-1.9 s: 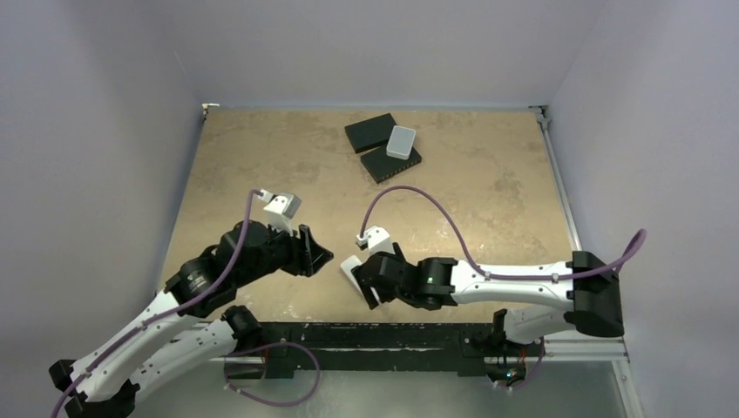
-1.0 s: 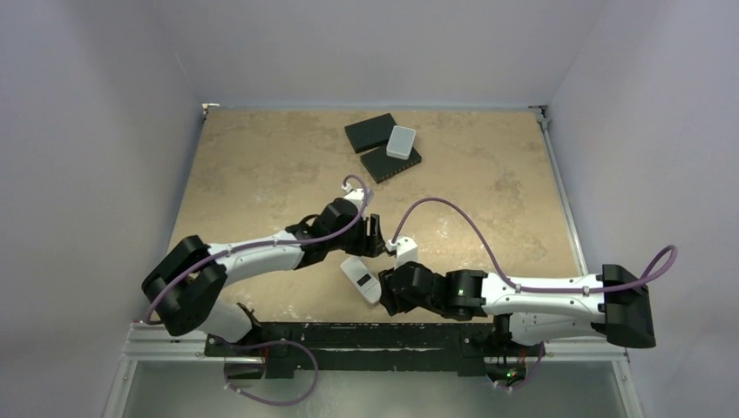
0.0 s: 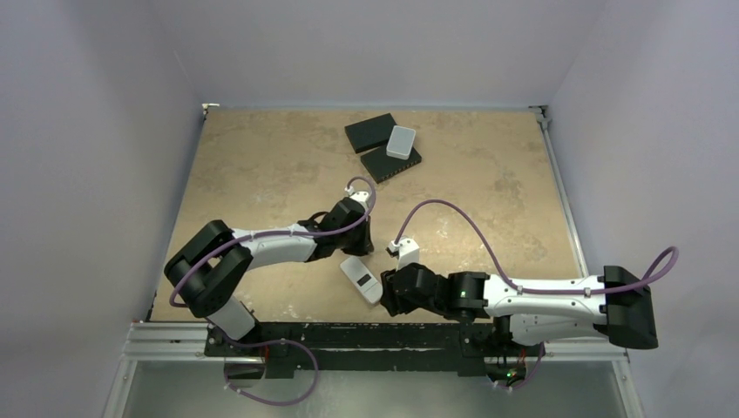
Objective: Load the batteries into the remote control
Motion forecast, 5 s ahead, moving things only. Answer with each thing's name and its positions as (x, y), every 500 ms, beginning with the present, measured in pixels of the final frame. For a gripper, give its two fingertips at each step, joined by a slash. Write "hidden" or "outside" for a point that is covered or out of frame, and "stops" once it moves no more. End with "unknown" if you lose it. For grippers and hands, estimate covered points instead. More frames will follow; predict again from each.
robot's left gripper: (371, 247)/(372, 248) (363, 252)/(365, 252) (356, 258)/(357, 258) (351, 264)/(352, 264) (344, 269)/(345, 269) (326, 270)/(336, 270) (333, 276)/(344, 275) (333, 281)/(344, 281) stops
robot's right gripper: (381, 300)/(395, 293) (381, 300)/(395, 293) (382, 301)/(397, 294) (384, 296)/(402, 290) (381, 278)/(398, 273) (379, 271)/(394, 267) (377, 270)/(390, 267) (378, 270)/(389, 267) (378, 273)/(388, 270) stops

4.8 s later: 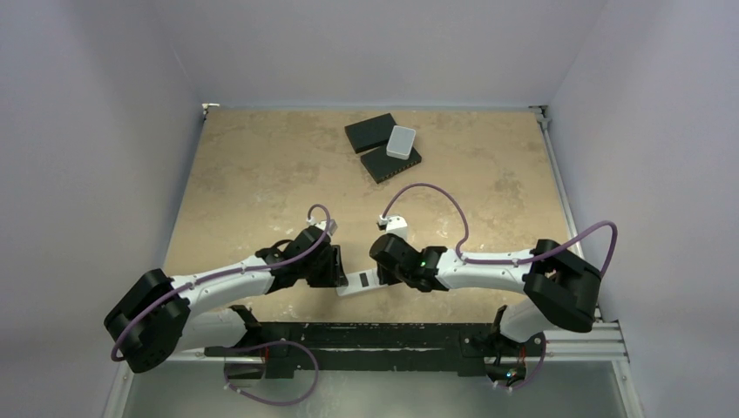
red and white remote control: (360, 282) (360, 282) (362, 281) (369, 281) (379, 279) (383, 277) stops
robot's left gripper: (336, 282)/(346, 282) (336, 282)/(347, 282) (337, 281)/(347, 281) (343, 275)/(353, 275) (368, 258)/(378, 259) (354, 233)/(365, 234) (333, 243)/(345, 244) (327, 249)/(338, 250) (327, 258)/(338, 259) (337, 261)/(348, 263) (355, 264)/(366, 266)
robot's right gripper: (378, 274)/(387, 272) (377, 274)/(385, 272) (378, 277)/(394, 272) (386, 267)/(408, 261) (384, 281)/(413, 269) (385, 292)/(415, 277) (383, 293)/(411, 277) (385, 290)/(404, 279) (386, 290)/(405, 279) (381, 284)/(400, 274) (389, 291)/(406, 278)

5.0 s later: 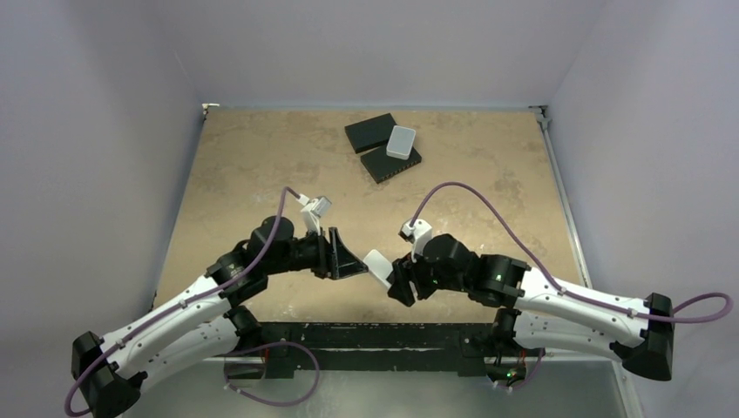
red and white remote control: (386, 272) (381, 272) (378, 271) (377, 268) (373, 265) (368, 259) (369, 257) (369, 255) (372, 252) (377, 251) (379, 251)
robot's left gripper: (356, 264)/(367, 267) (364, 269)/(374, 270) (372, 268)/(374, 268) (372, 265)/(374, 265) (367, 264)/(368, 262) (356, 257)/(356, 254) (356, 257)/(356, 253) (356, 256)/(356, 252) (357, 261)/(357, 251) (352, 250)/(356, 243) (341, 244)/(349, 241)
robot's right gripper: (390, 292)/(406, 278) (388, 292)/(402, 274) (386, 291)/(399, 271) (387, 288)/(400, 267) (372, 283)/(386, 253) (369, 289)/(379, 258) (372, 277)/(382, 252) (377, 262)/(381, 252) (380, 260)/(383, 254) (388, 264)/(393, 258) (386, 260)/(391, 257)

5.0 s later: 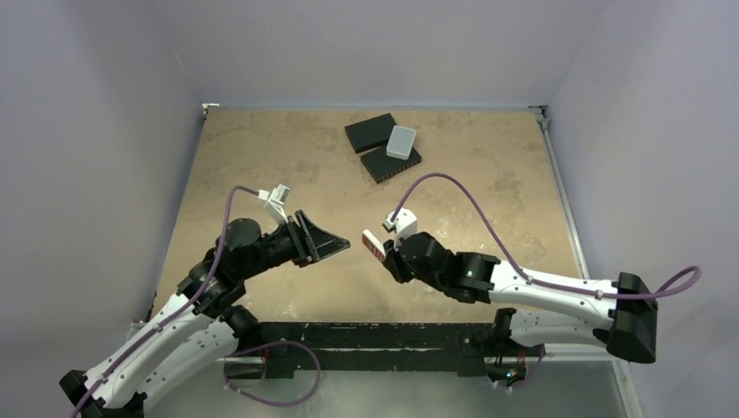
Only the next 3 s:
red and white remote control: (379, 251) (366, 267) (357, 269) (360, 267) stops
robot's left gripper: (340, 244)/(348, 241) (338, 247)/(347, 245) (339, 248)/(349, 246) (341, 249)/(351, 247) (341, 249)/(352, 247) (331, 249)/(343, 247) (297, 233)/(321, 231)
robot's right gripper: (385, 261)/(390, 257) (370, 272)/(374, 270) (361, 273)/(365, 272) (361, 271)/(371, 269) (369, 259)/(385, 256) (389, 240)/(412, 233) (411, 238)/(439, 230)

